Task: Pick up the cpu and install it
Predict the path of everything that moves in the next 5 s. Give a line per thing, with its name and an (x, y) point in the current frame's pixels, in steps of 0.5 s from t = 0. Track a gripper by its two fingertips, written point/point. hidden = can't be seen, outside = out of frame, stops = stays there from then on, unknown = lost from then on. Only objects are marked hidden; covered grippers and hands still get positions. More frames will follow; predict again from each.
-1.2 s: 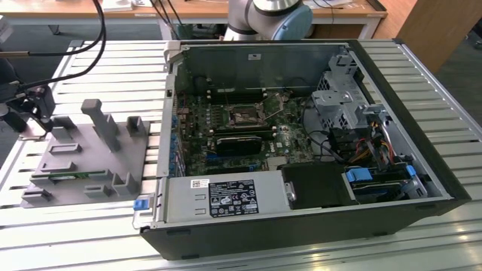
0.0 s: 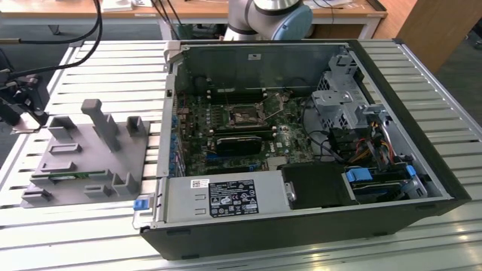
silver square CPU: (26, 123) (22, 119) (18, 115) (14, 111) (10, 107) (7, 104) (4, 101) (1, 97) (0, 94) (0, 92) (0, 89)
gripper: (46, 130)/(21, 131) (42, 126)/(17, 126) (38, 122)/(12, 122) (35, 118)/(8, 118) (32, 115)/(5, 115) (30, 112)/(2, 112) (27, 109)/outside (25, 106)/outside (23, 104)/outside (21, 102)/outside (19, 100)/outside

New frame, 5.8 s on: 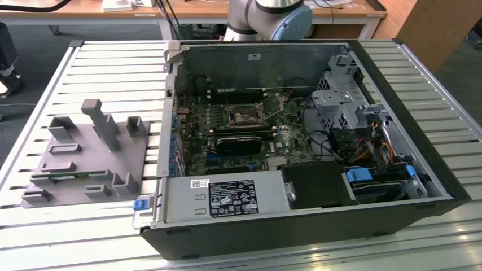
silver square CPU: (0, 86) hidden hidden hidden hidden hidden hidden (2, 67) (7, 67) (12, 66) (18, 66)
gripper: (16, 96)/outside (14, 94)/outside (10, 90)/outside (6, 85)/outside (1, 79)/outside (3, 77)/outside (13, 77)/outside (20, 76)/outside (28, 76)/outside (35, 76)/(4, 76) (42, 76)/(11, 75)

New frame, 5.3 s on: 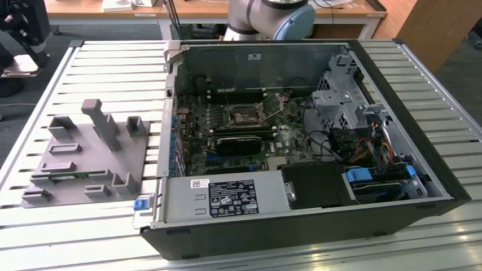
silver square CPU: (22, 66) (29, 66) (36, 66) (42, 66) (48, 66) (53, 65) (58, 65) (64, 65) (70, 65) (75, 64) (80, 64)
gripper: (46, 75)/(15, 75) (53, 75)/(22, 75) (59, 75)/(29, 75) (65, 75)/(35, 75) (71, 75)/(40, 74) (76, 74)/(45, 74) (80, 74)/(50, 74) (86, 74)/(56, 74) (91, 74)/(62, 74) (96, 73)/(66, 73) (100, 73)/(71, 73)

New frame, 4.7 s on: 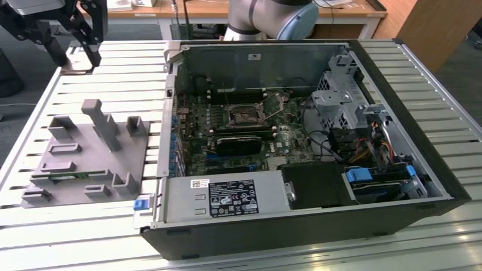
silver square CPU: (78, 64) (82, 64) (88, 64) (92, 63) (96, 63) (100, 63) (106, 63) (111, 63) (116, 63) (122, 63) (127, 63)
gripper: (98, 73)/(68, 73) (103, 73)/(73, 73) (109, 73)/(79, 73) (113, 73)/(84, 73) (116, 73)/(87, 73) (121, 73)/(92, 72) (125, 72)/(97, 72) (130, 72)/(102, 72) (136, 72)/(107, 72) (141, 72)/(112, 72) (146, 71)/(118, 71)

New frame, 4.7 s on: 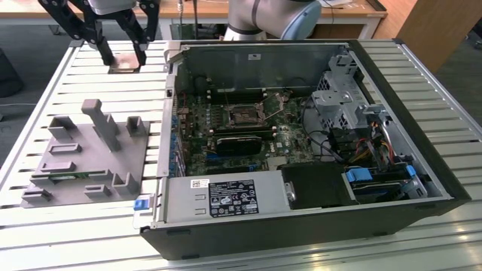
silver square CPU: (124, 63) (130, 63) (135, 62) (138, 62) (141, 62) (144, 62) (149, 62) (153, 62) (159, 62) (164, 62) (170, 61)
gripper: (143, 72)/(115, 71) (149, 71)/(120, 71) (153, 71)/(125, 71) (156, 71)/(128, 71) (159, 71)/(131, 71) (162, 71)/(134, 71) (165, 71)/(137, 71) (170, 71)/(142, 70) (175, 70)/(148, 70) (181, 70)/(154, 70) (186, 70)/(159, 70)

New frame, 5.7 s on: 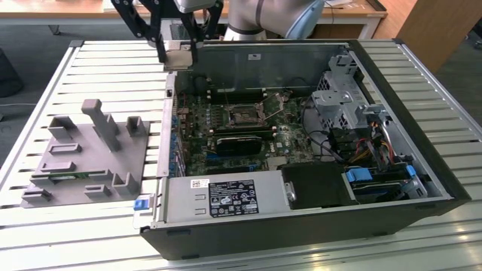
silver square CPU: (178, 60) (188, 57) (197, 54) (207, 51) (219, 49) (231, 48) (241, 48) (248, 47) (255, 46) (261, 46) (265, 45)
gripper: (194, 68)/(167, 68) (201, 65)/(175, 64) (211, 61)/(185, 61) (222, 58)/(197, 58) (233, 56)/(208, 55) (244, 54)/(220, 54) (255, 54)/(231, 53) (265, 53)/(241, 52) (274, 51)/(251, 51) stops

